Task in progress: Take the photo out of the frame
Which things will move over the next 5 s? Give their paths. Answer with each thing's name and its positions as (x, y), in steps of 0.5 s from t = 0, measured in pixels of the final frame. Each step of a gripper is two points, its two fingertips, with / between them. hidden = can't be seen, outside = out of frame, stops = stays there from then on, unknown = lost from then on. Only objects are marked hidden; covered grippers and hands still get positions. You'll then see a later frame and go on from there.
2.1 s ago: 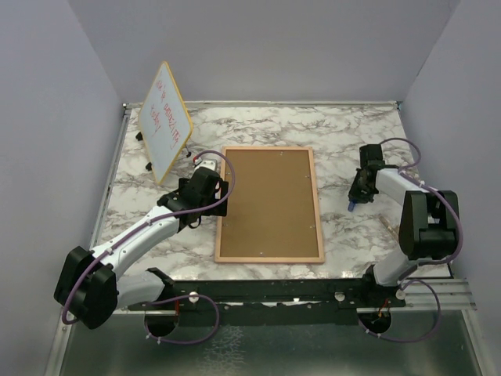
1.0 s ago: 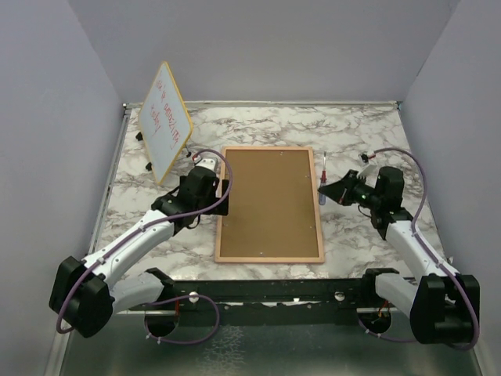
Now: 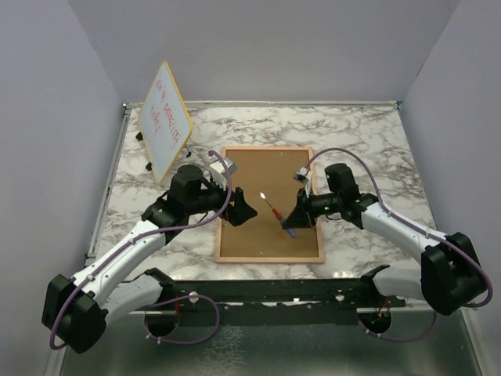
blue and red screwdriver: (278, 215) (270, 222) (269, 222) (265, 222) (264, 220) (264, 221) (262, 222) stops
robot's left gripper: (241, 198)/(257, 212) (247, 207)/(259, 218) (247, 202)/(257, 209) (252, 203)/(258, 208) (253, 208)/(256, 209) stops
robot's right gripper: (284, 224)/(284, 224) (277, 231)/(277, 230) (275, 231)/(275, 230) (272, 230)/(272, 230) (270, 228)/(270, 228) (270, 229)/(270, 228) (268, 230)/(268, 229) (268, 230)/(268, 229) (269, 230)/(269, 229) (268, 231)/(268, 230) (267, 233)/(269, 225)

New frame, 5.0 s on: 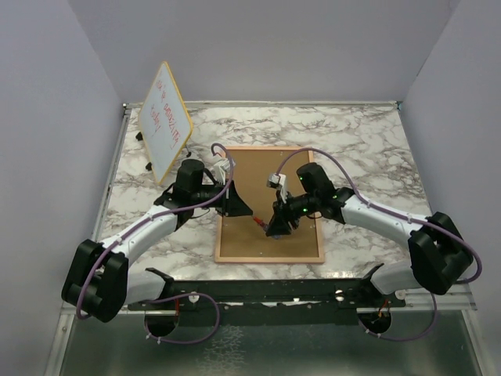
blue and red screwdriver: (259, 222) (258, 214) (258, 199) (263, 189) (265, 184) (268, 184) (268, 183) (267, 183) (267, 183) (268, 185) (272, 191)
robot's left gripper: (253, 211)/(253, 211) (251, 204)/(251, 204) (248, 191)/(248, 191) (247, 183)/(247, 183) (247, 178)/(247, 178) (250, 178)/(250, 178) (250, 177)/(250, 177) (250, 177)/(250, 177) (249, 177)/(249, 177) (250, 178)/(249, 178) (247, 178)/(258, 183)
robot's right gripper: (267, 233)/(269, 226) (272, 214)/(283, 200) (322, 171)/(341, 181) (311, 173)/(321, 182) (304, 181)/(306, 181) (292, 183)/(292, 180) (273, 186)/(273, 185) (268, 183)/(269, 183) (268, 183)/(268, 183) (268, 184)/(268, 184) (272, 194)/(273, 193)

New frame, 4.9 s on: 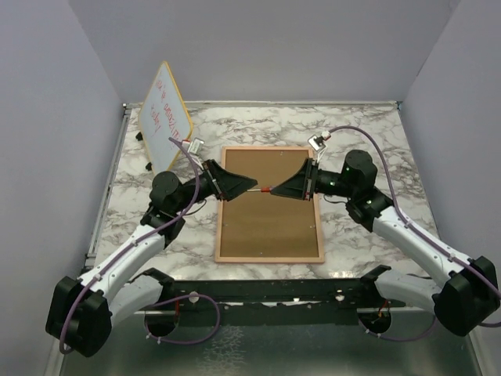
blue and red screwdriver: (272, 190) (269, 197) (268, 201) stops
robot's left gripper: (249, 178)/(257, 180) (251, 197)/(260, 207) (254, 209)/(255, 211) (255, 212)/(256, 212) (256, 212)/(256, 212) (256, 214)/(256, 214) (256, 214)/(256, 214) (256, 214)/(256, 214) (256, 213)/(256, 213) (257, 212)/(257, 213) (234, 187)/(252, 196)
robot's right gripper: (272, 191)/(273, 191) (269, 201)/(270, 201) (269, 202)/(269, 202) (270, 203)/(271, 203) (271, 204)/(272, 202) (271, 204)/(271, 201) (272, 205)/(272, 203) (272, 205)/(272, 204) (272, 205)/(272, 204) (272, 205)/(272, 204) (272, 200)/(274, 199)

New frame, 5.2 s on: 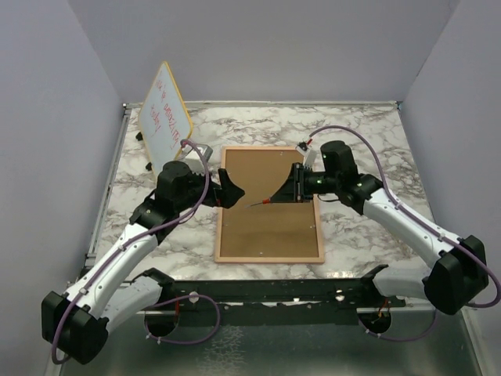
blue and red screwdriver: (271, 201) (262, 206) (257, 214) (253, 217) (250, 216) (249, 215) (243, 219) (239, 223) stops
robot's left gripper: (221, 186)/(243, 191) (199, 212)/(225, 206) (199, 224)/(222, 218) (209, 215)/(224, 210) (214, 208)/(223, 205) (218, 207)/(222, 206) stops
robot's right gripper: (272, 200)/(274, 200) (264, 203)/(268, 202) (256, 214)/(260, 213) (254, 217)/(258, 217) (248, 216)/(252, 216) (249, 215)/(252, 213) (239, 223)/(243, 220) (238, 222)/(242, 219) stops

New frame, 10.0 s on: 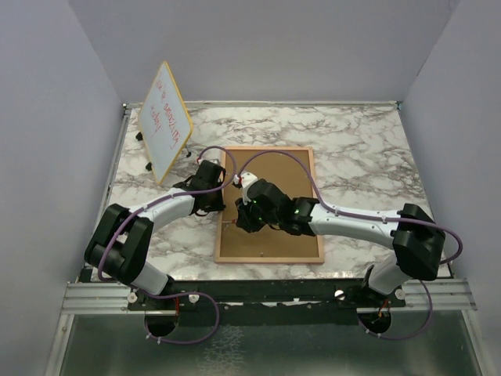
robot's right gripper: (238, 223)/(241, 220) (239, 225)/(243, 222) (236, 226)/(240, 223) (237, 226)/(241, 223) (238, 226)/(241, 223) (241, 230)/(244, 227) (242, 229)/(246, 226) (248, 230)/(252, 230) (236, 226)/(241, 227) (229, 230)/(234, 231) (229, 229)/(233, 231)

